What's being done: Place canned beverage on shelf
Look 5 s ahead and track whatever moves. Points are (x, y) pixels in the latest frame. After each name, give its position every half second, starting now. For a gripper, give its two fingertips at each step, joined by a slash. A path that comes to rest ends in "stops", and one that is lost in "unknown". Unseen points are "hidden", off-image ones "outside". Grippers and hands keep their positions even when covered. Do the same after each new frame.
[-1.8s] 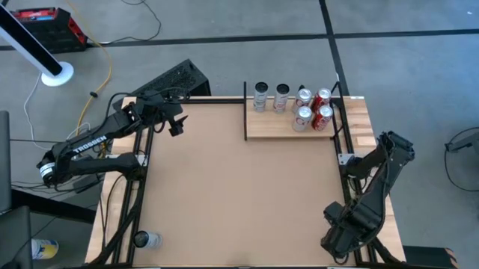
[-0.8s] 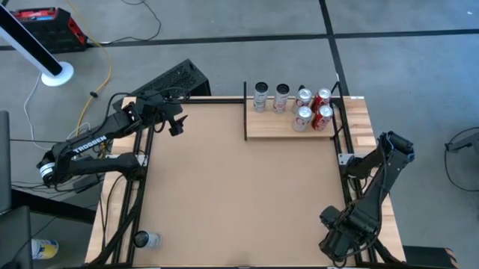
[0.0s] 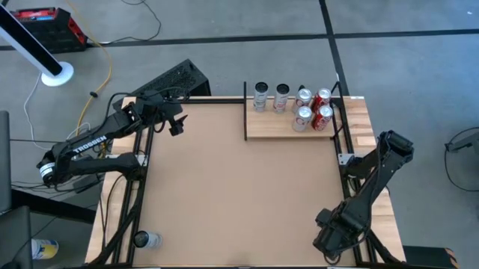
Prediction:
slim silver can with black lid and pinkish label: hidden hidden hidden (287, 158) hidden (289, 160) (289, 160) (287, 160) (281, 149) (275, 126) (277, 117)
robot's right gripper: (341, 249)/(351, 237) (324, 216)/(331, 203) (298, 172)/(301, 159) (295, 167)/(300, 151) (297, 170)/(303, 153) (300, 166)/(312, 151) (284, 159)/(298, 147) (281, 158)/(295, 147) (276, 148)/(286, 139) (267, 120)/(274, 109) (273, 115)/(280, 105)

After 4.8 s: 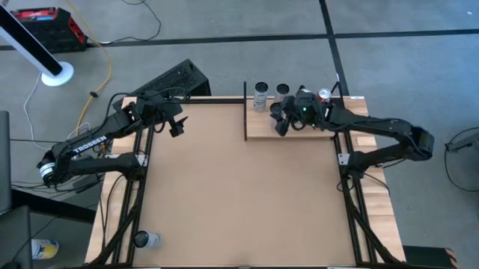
robot's left gripper: (180, 99)/(187, 115) (180, 99)/(188, 115) (180, 99)/(188, 115) (180, 99)/(188, 115) (180, 99)/(188, 115) (181, 99)/(189, 115) (181, 99)/(189, 115) (181, 99)/(189, 116) (193, 143)/(187, 158) (174, 204)/(168, 222) (161, 225)/(163, 246)
robot's right gripper: (270, 114)/(277, 104) (272, 114)/(280, 105) (272, 115)/(282, 102) (272, 110)/(280, 97) (266, 126)/(274, 118) (271, 115)/(271, 115) (277, 113)/(277, 113) (265, 127)/(266, 126) (263, 174)/(263, 173) (264, 170)/(265, 170) (263, 178)/(263, 177)

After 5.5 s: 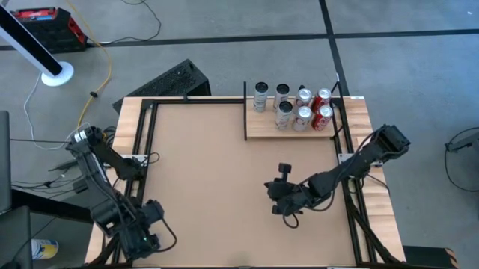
slim silver can with black lid and bluish label: hidden (147, 240) (147, 240) hidden hidden hidden hidden (225, 153) (220, 158) (220, 162) (220, 166)
robot's left gripper: (144, 223)/(153, 241) (143, 227)/(152, 246) (145, 229)/(152, 248) (140, 230)/(146, 249) (141, 231)/(145, 245) (172, 199)/(174, 211) (200, 158)/(203, 168) (214, 146)/(217, 155) (211, 147)/(214, 160) (212, 147)/(214, 160) (202, 144)/(204, 157)

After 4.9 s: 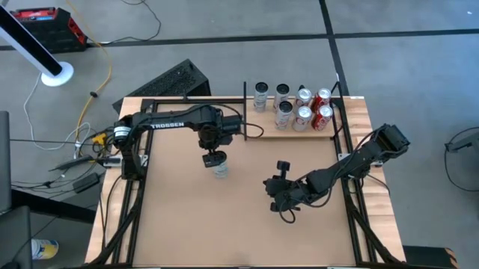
robot's left gripper: (208, 146)/(210, 159) (192, 134)/(194, 148) (180, 123)/(185, 137) (163, 100)/(174, 112) (158, 98)/(169, 109) stops
robot's right gripper: (264, 182)/(264, 181) (262, 183)/(262, 182) (237, 170)/(237, 169) (223, 166)/(221, 160) (220, 177)/(215, 160) (220, 166)/(216, 149) (220, 169)/(216, 152) stops

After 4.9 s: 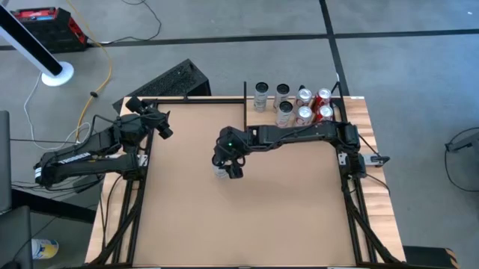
slim silver can with black lid and bluish label: (220, 166) (219, 167) (233, 157) (246, 138) (260, 120) stops
robot's right gripper: (219, 169)/(216, 153) (219, 168)/(216, 155) (232, 160)/(230, 145) (260, 138)/(260, 123) (259, 120)/(261, 107) (259, 114)/(261, 102) (259, 114)/(261, 102) (258, 115)/(261, 101) (258, 112)/(261, 99) (263, 123)/(265, 108) (298, 147)/(299, 133)

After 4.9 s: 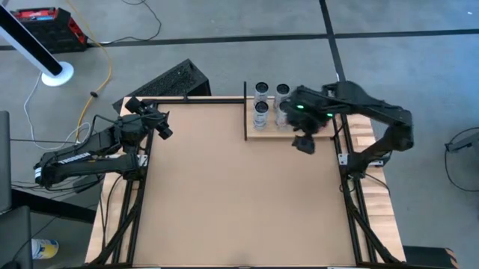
robot's left gripper: (157, 99)/(168, 110) (157, 99)/(169, 110) (187, 112)/(193, 124) (173, 126)/(174, 140) (182, 134)/(183, 147) (188, 140)/(190, 152) (188, 141)/(192, 152) (186, 139)/(189, 152) (186, 140)/(188, 153) (188, 146)/(189, 159) (188, 146)/(189, 159)
robot's right gripper: (291, 146)/(293, 132) (302, 157)/(303, 142) (278, 149)/(280, 133) (283, 152)/(284, 143) (287, 153)/(287, 152) (289, 155)/(289, 155) (288, 155)/(288, 154) (290, 154)/(290, 154) (297, 156)/(297, 155) (298, 163)/(298, 162) (298, 162)/(298, 162)

